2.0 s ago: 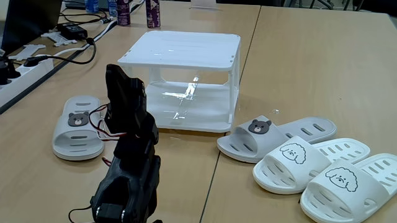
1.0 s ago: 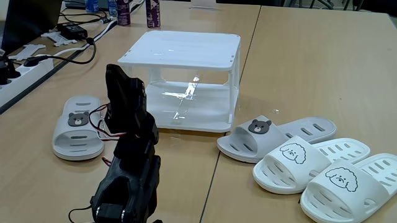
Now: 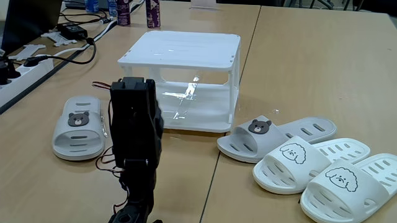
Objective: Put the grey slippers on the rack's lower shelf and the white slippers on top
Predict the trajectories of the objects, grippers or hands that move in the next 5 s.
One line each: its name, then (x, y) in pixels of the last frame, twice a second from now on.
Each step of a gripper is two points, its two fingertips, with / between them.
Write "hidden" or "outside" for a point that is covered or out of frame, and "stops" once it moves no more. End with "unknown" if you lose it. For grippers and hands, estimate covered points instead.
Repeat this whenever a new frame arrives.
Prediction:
grey bear slipper: (79, 128) (79, 128) (79, 128) (78, 124) (77, 112) (101, 111) (135, 111) (146, 105) (157, 98) stops
gripper: (157, 102)/(157, 102) (84, 131)/(84, 132) (72, 116)/(71, 129) (81, 110)/(79, 123) (77, 99)/(77, 99) (97, 93)/(97, 94) (142, 92)/(142, 92) (145, 79)/(145, 80) (157, 75)/(157, 76) (158, 84)/(155, 96) (157, 88)/(155, 100)

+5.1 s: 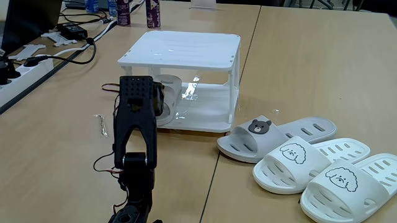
grey bear slipper: (275, 138) (275, 138) (275, 138) (275, 138) (275, 138) (276, 137) (268, 133) (246, 126) (223, 119) (209, 113) (207, 108)
gripper: (156, 89)/(154, 101) (152, 78)/(151, 79) (150, 112)/(150, 112) (224, 124)/(224, 124) (239, 116)/(236, 128) (265, 117)/(262, 128) (277, 114)/(277, 114) (270, 71)/(270, 72) (225, 101)/(225, 102) (175, 92)/(175, 92) (171, 85)/(171, 85)

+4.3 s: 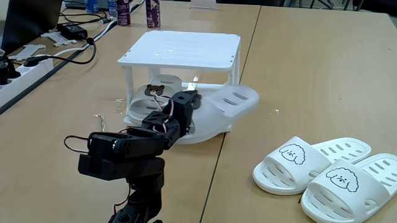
grey bear slipper: (210, 115) (208, 110) (207, 105) (206, 101) (205, 104) stops
white puppy slipper: (310, 164) (310, 164) (310, 164) (310, 164) (310, 164) (310, 164) (310, 164) (310, 164) (310, 164) (319, 155) (330, 108)
gripper: (197, 92)/(197, 93) (168, 103)/(168, 103) (179, 80)/(179, 81) (204, 80)/(204, 80) (202, 86)/(199, 100) (197, 79)/(195, 88) (215, 115)/(215, 115) (257, 153)/(257, 153) (287, 145)/(283, 157) (318, 141)/(317, 143) (329, 80)/(329, 80)

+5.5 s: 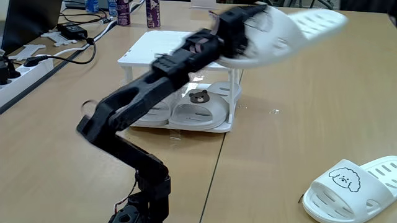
white puppy slipper: (279, 36) (159, 20) (138, 23) (153, 36) (157, 40) stops
gripper: (271, 8)/(271, 8) outside outside (161, 19)/(161, 20) (163, 23)/(160, 38) (161, 23)/(158, 38) (178, 5)/(178, 5) (204, 93)/(204, 93) (280, 159)/(280, 159) (316, 172)/(313, 182) (356, 175)/(351, 185)

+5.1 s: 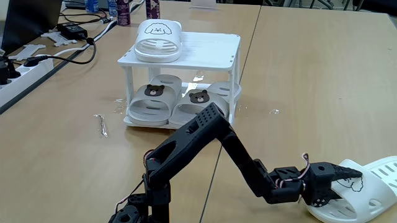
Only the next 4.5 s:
white puppy slipper: (361, 188) (373, 173) (375, 77) (315, 59) (255, 42) (206, 29) (205, 37) (204, 43) stops
gripper: (364, 176)/(359, 186) (376, 158)/(376, 159) (378, 56)/(377, 57) outside outside (214, 19)/(214, 20) (208, 22)/(205, 35) (203, 26)/(199, 42) outside outside

